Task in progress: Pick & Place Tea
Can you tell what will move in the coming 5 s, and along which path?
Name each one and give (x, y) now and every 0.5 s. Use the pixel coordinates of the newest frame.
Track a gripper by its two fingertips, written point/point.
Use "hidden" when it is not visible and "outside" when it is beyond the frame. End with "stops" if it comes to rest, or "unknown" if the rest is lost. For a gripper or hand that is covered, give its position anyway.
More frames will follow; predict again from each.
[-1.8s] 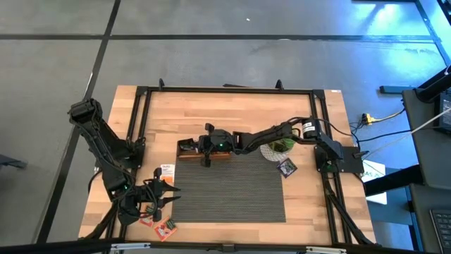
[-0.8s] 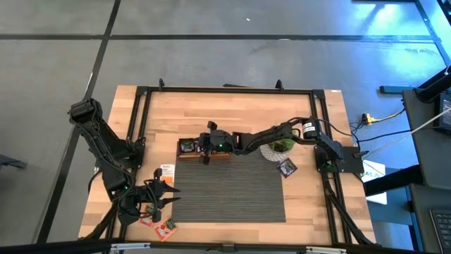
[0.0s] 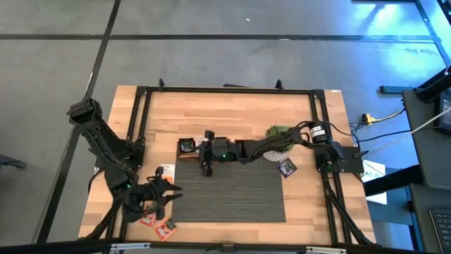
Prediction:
white and orange tea packet: (167, 174) (167, 174) (168, 178) (170, 186) (178, 189) (180, 191) (180, 192) (180, 193) (180, 193) (180, 192) (180, 179)
robot's left gripper: (183, 190)/(183, 196) (170, 182)/(170, 182) (166, 181)/(166, 181) (168, 197)/(168, 197) (176, 196)/(176, 196) (177, 198)/(177, 198) (177, 199)/(177, 199) (177, 198)/(177, 198) (177, 198)/(177, 198) (177, 198)/(177, 198) (174, 200)/(174, 200)
robot's right gripper: (190, 156)/(191, 149) (196, 164)/(196, 157) (195, 164)/(195, 157) (191, 177)/(191, 170) (189, 188)/(191, 175) (185, 190)/(188, 180) (183, 190)/(186, 181) (184, 192)/(188, 184) (184, 193)/(188, 186) (186, 187)/(186, 185) (184, 184)/(184, 184)

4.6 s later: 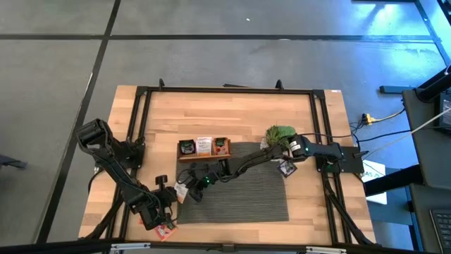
white and orange tea packet: (180, 192) (180, 175) (195, 152) (203, 147) stops
robot's left gripper: (176, 199)/(176, 199) (174, 200)/(174, 200) (173, 199)/(173, 200) (175, 198)/(175, 198) (175, 199)/(175, 199) (175, 199)/(175, 199) (176, 200)/(176, 201) (177, 203)/(177, 204) (178, 202)/(178, 203) (182, 196)/(181, 206) (183, 198)/(181, 208)
robot's right gripper: (186, 186)/(186, 186) (183, 180)/(183, 180) (201, 149)/(201, 149) (208, 145)/(208, 145) (210, 148)/(210, 148) (208, 149)/(208, 147) (207, 134)/(208, 129) (199, 157)/(199, 151) (199, 165)/(199, 159) (197, 165)/(197, 159) (194, 164)/(194, 158)

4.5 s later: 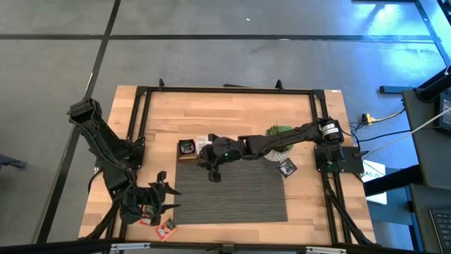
red tea packet: (166, 229) (166, 229) (166, 229) (166, 229) (166, 229) (165, 227) (165, 225) (165, 222) (165, 217) (170, 213) (178, 205)
robot's left gripper: (182, 196)/(181, 206) (183, 198)/(181, 208) (183, 200)/(181, 209) (177, 217)/(176, 218) (159, 242)/(159, 242) (160, 241)/(159, 241) (172, 232)/(172, 232) (164, 225)/(164, 225) (162, 223)/(162, 223) (167, 213)/(167, 213) (177, 205)/(177, 205)
robot's right gripper: (197, 165)/(197, 159) (194, 164)/(194, 158) (190, 163)/(191, 157) (190, 177)/(190, 170) (191, 195)/(191, 189) (189, 208)/(191, 199) (189, 206)/(191, 196) (185, 202)/(186, 189) (186, 201)/(186, 188) (187, 200)/(187, 187) (185, 192)/(189, 182)

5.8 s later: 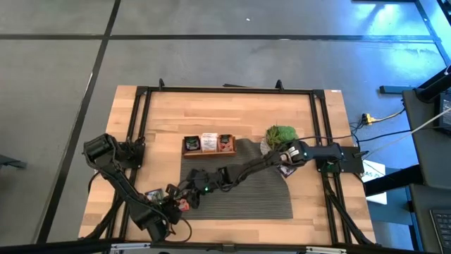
red tea packet: (180, 205) (181, 205) (182, 206) (183, 207) (183, 207) hidden hidden (218, 148) (221, 147) stops
robot's right gripper: (181, 197)/(186, 188) (182, 203)/(186, 194) (184, 203)/(187, 198) (186, 200)/(186, 199) (183, 195)/(183, 195) (197, 169)/(197, 169) (211, 151)/(211, 151) (223, 143)/(223, 143) (226, 144)/(226, 144) (224, 149)/(224, 149) (224, 150)/(224, 148)

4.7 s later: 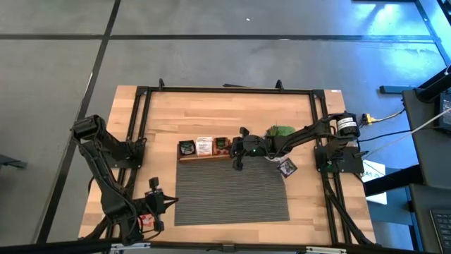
black and purple tea packet: (287, 168) (287, 168) (287, 168) (287, 168) (287, 168) (287, 168) (287, 168) (287, 168) (290, 170) (283, 173) (245, 178)
robot's left gripper: (179, 199)/(179, 200) (180, 198)/(180, 198) (183, 195)/(183, 195) (186, 189)/(186, 190) (190, 189)/(190, 190) (191, 190)/(191, 190) (191, 190)/(191, 190) (191, 190)/(191, 191) (191, 190)/(191, 191) (192, 190)/(192, 191) (201, 187)/(203, 191)
robot's right gripper: (224, 149)/(224, 149) (222, 151)/(223, 146) (222, 155)/(224, 147) (235, 177)/(234, 167) (261, 196)/(262, 188) (287, 172)/(293, 167) (289, 169)/(300, 163) (290, 169)/(295, 166) (297, 169)/(298, 169) (292, 169)/(292, 169) (243, 179)/(243, 178)

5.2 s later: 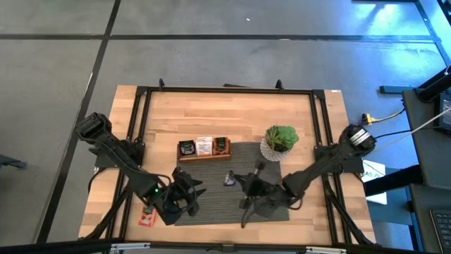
black and purple tea packet: (230, 180) (222, 181) (221, 183) (218, 183) (216, 182) (215, 184) (216, 190) (214, 188) (206, 177) (193, 154) (184, 148)
robot's left gripper: (203, 183)/(206, 190) (208, 177)/(212, 184) (211, 179)/(215, 185) (212, 180)/(215, 186) (213, 182)/(214, 183) (209, 188)/(209, 188) (212, 192)/(212, 192) (211, 191)/(211, 192) (189, 180)/(191, 187) (173, 186)/(175, 193) (168, 189)/(170, 196)
robot's right gripper: (234, 176)/(235, 176) (224, 176)/(224, 176) (222, 178)/(222, 177) (220, 179)/(220, 178) (219, 179)/(219, 179) (223, 192)/(224, 180) (220, 194)/(220, 184) (220, 189)/(220, 189) (217, 176)/(217, 175) (203, 152)/(203, 152) (190, 151)/(190, 151)

